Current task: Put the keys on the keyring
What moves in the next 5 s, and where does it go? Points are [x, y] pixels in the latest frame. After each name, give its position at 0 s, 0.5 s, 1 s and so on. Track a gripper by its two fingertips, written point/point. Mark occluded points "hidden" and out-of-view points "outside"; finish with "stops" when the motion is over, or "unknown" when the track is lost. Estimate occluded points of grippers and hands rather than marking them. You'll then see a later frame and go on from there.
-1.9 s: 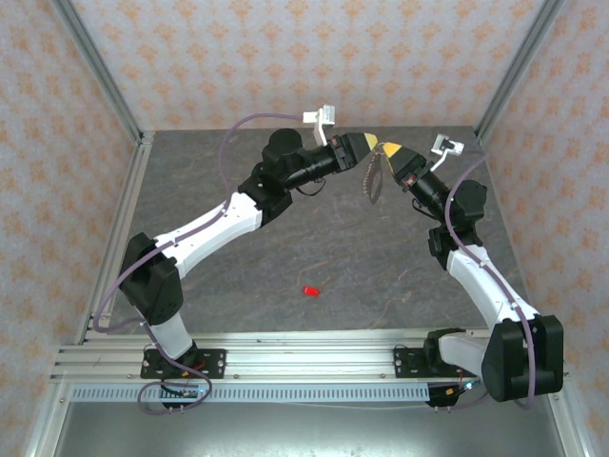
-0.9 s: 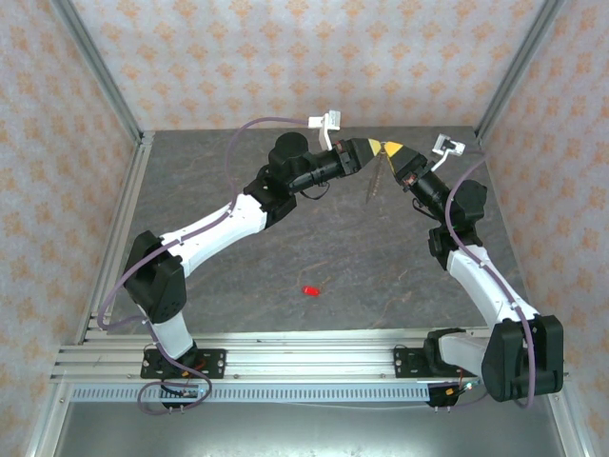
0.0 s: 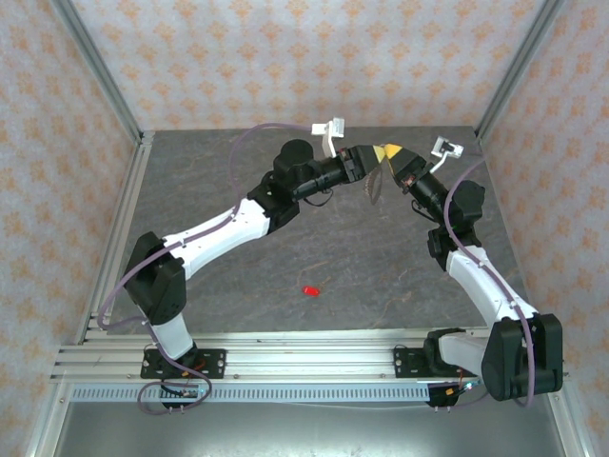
metal key organizer with keyring: [375, 178] [373, 175] [375, 175] [378, 177] [381, 179] [385, 178] [382, 178] [371, 180] [356, 182] [336, 180] [309, 177]
robot's left gripper: [376, 152]/[382, 150] [368, 154]/[375, 151] [370, 149]/[376, 147] [374, 147]/[377, 146] [376, 151]/[378, 150] [377, 151]/[379, 150] [380, 149]/[380, 148] [379, 154]/[379, 154] [353, 155]/[353, 155] [317, 151]/[317, 151] [290, 154]/[290, 154]
robot's right gripper: [387, 147]/[387, 147] [386, 148]/[386, 148] [384, 148]/[384, 148] [384, 149]/[384, 149] [384, 148]/[384, 148] [385, 148]/[385, 148] [386, 147]/[386, 147] [388, 150]/[388, 154] [402, 174]/[406, 185] [356, 243]/[369, 253] [324, 278]/[337, 277]

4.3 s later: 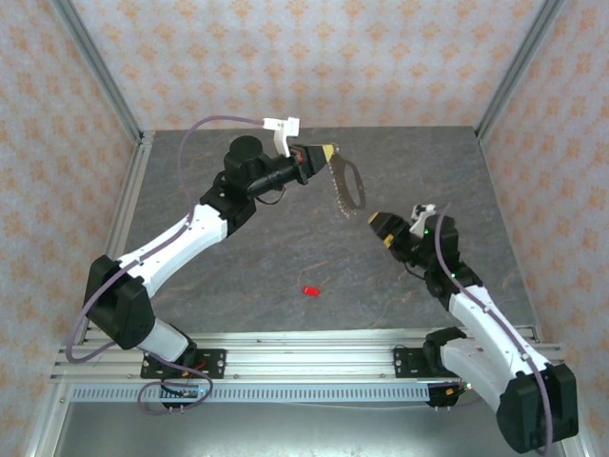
metal key organizer with keyring: [346, 182] [319, 178] [292, 175] [287, 178] [286, 178] [277, 169] [273, 167] [287, 170] [286, 172] [275, 168] [284, 170]
key with red tag: [312, 290] [312, 290] [312, 290] [312, 290] hidden hidden hidden hidden [332, 275] [332, 275] hidden
robot's left gripper: [330, 148]/[330, 148] [298, 152]/[298, 152] [275, 150]/[275, 150] [269, 146]/[269, 146] stops
robot's right gripper: [372, 218]/[382, 232] [337, 273]/[351, 276] [318, 291]/[330, 287] [313, 291]/[323, 286] [313, 289]/[320, 286] [321, 283]/[321, 283] [331, 267]/[331, 267] [329, 269]/[329, 269] [324, 268]/[333, 267] [323, 264]/[334, 262] [326, 270]/[336, 265]

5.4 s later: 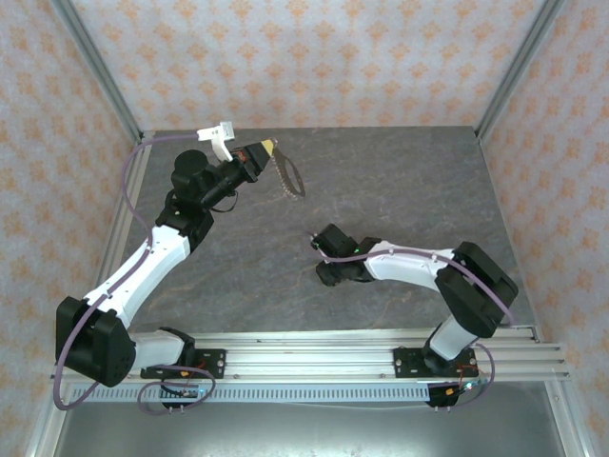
metal key organizer with keyring: [287, 173] [280, 169] [277, 168] [278, 169] [298, 175] [329, 188] [336, 198] [337, 198] [342, 200] [347, 202] [352, 206]
key with red tag: hidden [333, 277] [331, 275] [332, 273] [349, 237] [369, 204] [364, 204] [367, 199] [365, 201] [363, 202] [363, 196]
robot's left gripper: [269, 143]/[269, 143] [269, 142]/[269, 142] [269, 143]/[269, 143] [269, 143]/[269, 143] [286, 146]/[287, 146] [327, 162]/[327, 162] [336, 172]/[336, 172] [337, 169]/[337, 169] [341, 176]/[341, 176] [350, 177]/[350, 177] [357, 178]/[358, 179]
robot's right gripper: [325, 273]/[333, 268] [323, 270]/[326, 268] [329, 265]/[329, 265] [330, 262]/[330, 262] [354, 231]/[354, 231] [376, 196]/[376, 196] [370, 196]/[370, 196] [373, 191]/[373, 191] [374, 193]/[374, 193] [368, 195]/[368, 195] [364, 191]/[364, 191]

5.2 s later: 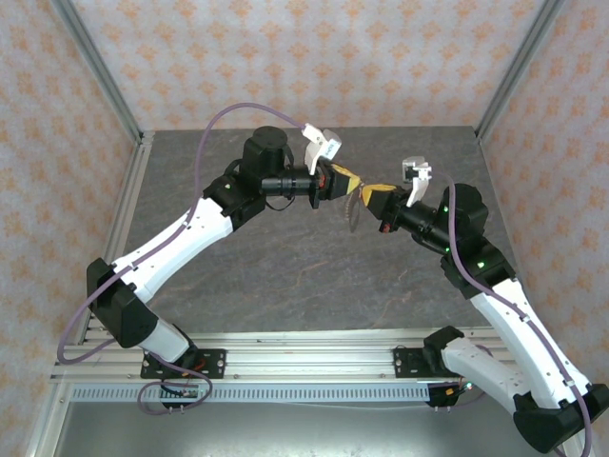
robot's right gripper: [365, 189]/[365, 189] [367, 187]/[367, 187] [368, 183]/[368, 183] [369, 185]/[369, 185] [374, 184]/[374, 184] [368, 187]/[368, 187] [364, 188]/[369, 187] [386, 174]/[393, 175] [381, 166]/[385, 166] [370, 174]/[372, 172] [366, 176]/[367, 175]

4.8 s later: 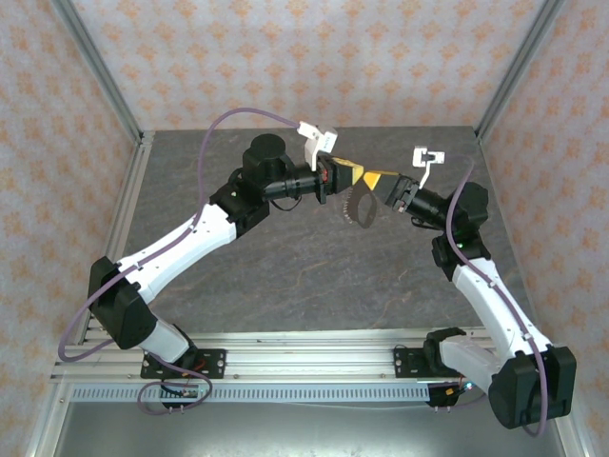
metal key organizer with keyring: [360, 202] [359, 200] [354, 202] [350, 203] [336, 199] [338, 193] [334, 193] [335, 191] [337, 190] [337, 187] [337, 181]
key with red tag: hidden hidden hidden [360, 195] [354, 188] [352, 187] [349, 184] [347, 183] hidden [346, 165] [347, 162]
robot's left gripper: [361, 168]/[361, 168] [361, 168]/[361, 168] [360, 165]/[360, 165] [329, 151]/[341, 159] [316, 150]/[328, 160] [325, 161]/[331, 166] [332, 164]/[336, 168] [336, 162]/[339, 164] [340, 163]/[340, 163] [339, 163]/[339, 163] [338, 147]/[338, 148]
robot's right gripper: [366, 176]/[368, 174] [364, 174]/[365, 174] [365, 174]/[365, 174] [361, 178]/[361, 178] [350, 170]/[350, 170] [346, 171]/[346, 171] [344, 166]/[344, 166] [342, 165]/[342, 165] [343, 165]/[343, 165] [361, 156]/[365, 157] [360, 157]/[364, 159]

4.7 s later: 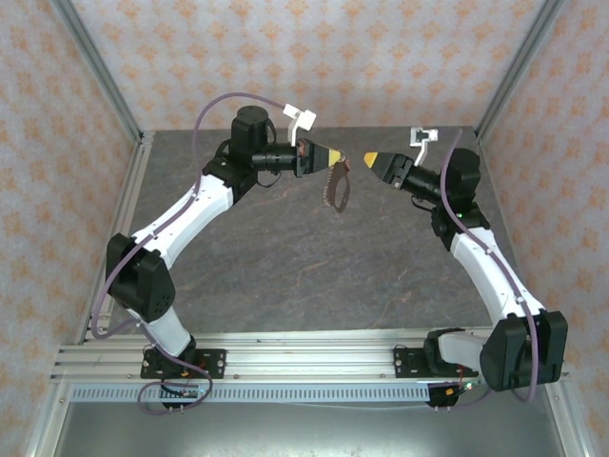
metal key organizer with keyring: [337, 185] [337, 179] [338, 173] [339, 167] stops
key with red tag: [346, 165] [347, 160] [347, 156] [347, 151] [348, 155] [347, 153] [345, 151] [345, 149] [346, 147] [349, 144] [348, 149]
robot's left gripper: [338, 155]/[338, 155] [337, 147]/[337, 147] [337, 141]/[337, 141] [338, 137]/[338, 137] stops
robot's right gripper: [366, 156]/[371, 158] [357, 155]/[360, 157] [355, 143]/[358, 146] [352, 138]/[354, 140] [345, 139]/[346, 141] [347, 145]/[348, 146] [347, 149]/[347, 149] [348, 162]/[352, 163] [346, 151]/[352, 153] [343, 151]/[345, 152] [346, 159]/[346, 159]

